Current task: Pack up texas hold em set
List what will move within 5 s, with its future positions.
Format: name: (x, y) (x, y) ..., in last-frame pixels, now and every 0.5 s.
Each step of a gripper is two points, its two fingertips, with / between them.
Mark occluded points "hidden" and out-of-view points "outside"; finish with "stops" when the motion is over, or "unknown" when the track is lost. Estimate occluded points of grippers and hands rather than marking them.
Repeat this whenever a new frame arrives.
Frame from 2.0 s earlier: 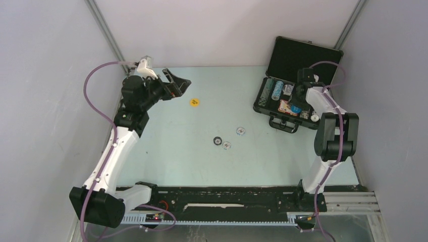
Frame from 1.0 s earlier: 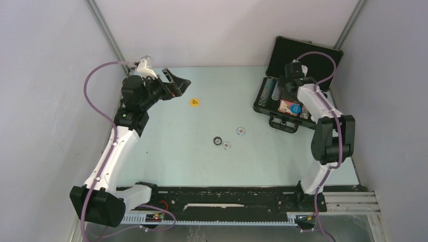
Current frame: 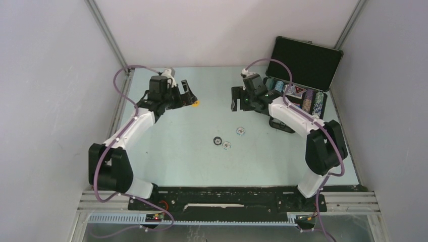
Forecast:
yellow big blind button: (195, 102) (195, 102) (195, 102) (195, 102) (195, 102) (195, 102) (194, 105) (203, 105) hidden hidden hidden
robot's left gripper: (180, 102)/(196, 98) (176, 98)/(193, 95) (184, 99)/(199, 96) (188, 105)/(200, 103) (190, 104)/(200, 102) (190, 103)/(199, 102) (190, 105)/(198, 105) (197, 103)/(206, 103) (221, 109)/(230, 114) (233, 120)/(240, 127) (235, 124)/(242, 131)
robot's right gripper: (232, 108)/(248, 106) (223, 114)/(239, 112) (237, 123)/(253, 120) (242, 125)/(257, 123) (242, 124)/(257, 122) (242, 123)/(257, 122) (243, 124)/(257, 123) (244, 123)/(257, 124) (256, 116)/(263, 122) (250, 116)/(254, 123) (241, 121)/(245, 125)

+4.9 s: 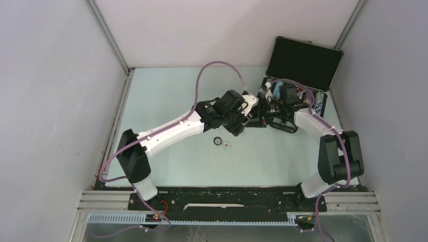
yellow big blind button: hidden hidden hidden (277, 108) (283, 106) stops
robot's left gripper: (235, 124)/(242, 131) (235, 125)/(242, 132) (235, 126)/(242, 132) (230, 118)/(243, 131) (219, 104)/(236, 116) (221, 107)/(237, 119) stops
robot's right gripper: (241, 120)/(245, 125) (239, 125)/(241, 128) (238, 128)/(238, 128) (253, 116)/(253, 116) (286, 101)/(286, 101) (288, 106)/(288, 106) (286, 105)/(286, 105) (286, 104)/(286, 105) (285, 104)/(287, 107) stops

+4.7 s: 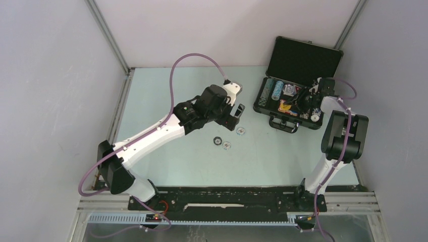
robot's left gripper: (222, 110)/(238, 121) (222, 110)/(238, 121) (222, 110)/(239, 121) (223, 110)/(239, 122) (223, 110)/(239, 122) (223, 111)/(239, 122) (223, 111)/(240, 122) (223, 111)/(240, 122) (220, 109)/(237, 120) (182, 92)/(204, 98) (182, 91)/(204, 95)
robot's right gripper: (285, 103)/(289, 108) (285, 103)/(289, 108) (286, 99)/(291, 105) (291, 102)/(296, 107) (295, 103)/(302, 110) (295, 103)/(303, 110) (295, 103)/(303, 110) (292, 102)/(300, 110) (289, 99)/(301, 107) (236, 124)/(250, 124) (236, 130)/(250, 128)

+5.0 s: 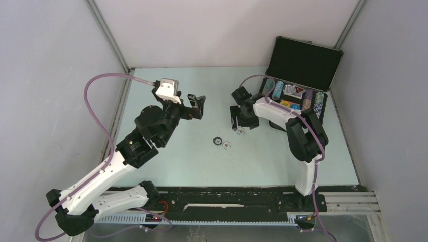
white poker chip: (227, 145) (227, 145) (227, 145) (227, 145) (234, 137) (243, 127) stops
robot's left gripper: (182, 91)/(204, 95) (174, 90)/(196, 92) (174, 89)/(197, 91) (174, 89)/(196, 91) (175, 89)/(197, 91) (174, 89)/(196, 90) (174, 87)/(195, 88) (175, 87)/(196, 88) (174, 87)/(195, 87) stops
robot's right gripper: (235, 130)/(250, 128) (221, 146)/(235, 142) (221, 148)/(233, 143) (223, 146)/(232, 143) (225, 144)/(232, 141) (239, 127)/(246, 125) (240, 129)/(247, 127) (239, 130)/(245, 128) (236, 131)/(247, 128) (235, 131)/(246, 129) (237, 134)/(247, 132)

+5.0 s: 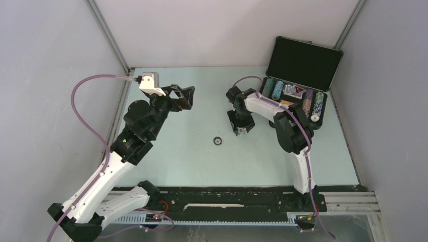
white poker chip: (241, 130) (240, 128) (240, 128) (241, 129) (241, 129) (241, 128) (243, 128) (249, 128) stops
robot's left gripper: (172, 86)/(193, 86) (173, 86)/(193, 86) (172, 86)/(192, 85) (172, 85)/(192, 85) (162, 83)/(182, 80) (170, 86)/(180, 76) (215, 106)/(220, 97) (241, 119)/(242, 112) (247, 125)/(248, 119) (248, 128)/(250, 125) (252, 123)/(252, 122)
robot's right gripper: (237, 134)/(247, 131) (235, 131)/(245, 128) (236, 132)/(245, 129) (238, 132)/(245, 130) (238, 132)/(244, 130) (238, 131)/(245, 128) (238, 131)/(245, 128) (246, 131)/(253, 127) (248, 128)/(255, 125) stops

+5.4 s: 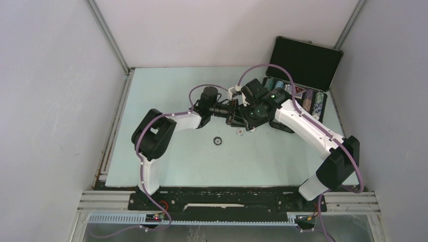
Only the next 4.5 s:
white poker chip: (252, 128) (252, 128) (243, 118) (243, 111) (246, 106) (254, 106) (268, 100) hidden hidden hidden
robot's left gripper: (251, 127)/(252, 125) (252, 126)/(252, 126) (243, 115)/(243, 115) (243, 105)/(243, 105) (244, 104)/(244, 104) (241, 104)/(242, 101) (215, 102)/(224, 99) (210, 101)/(219, 97) (210, 100)/(218, 96) (210, 97)/(218, 92)
robot's right gripper: (248, 128)/(256, 125) (249, 129)/(256, 125) (243, 126)/(259, 122) (244, 112)/(250, 115) (246, 105)/(247, 105) (250, 106)/(250, 106) (270, 94)/(270, 94) (277, 97)/(277, 97) stops

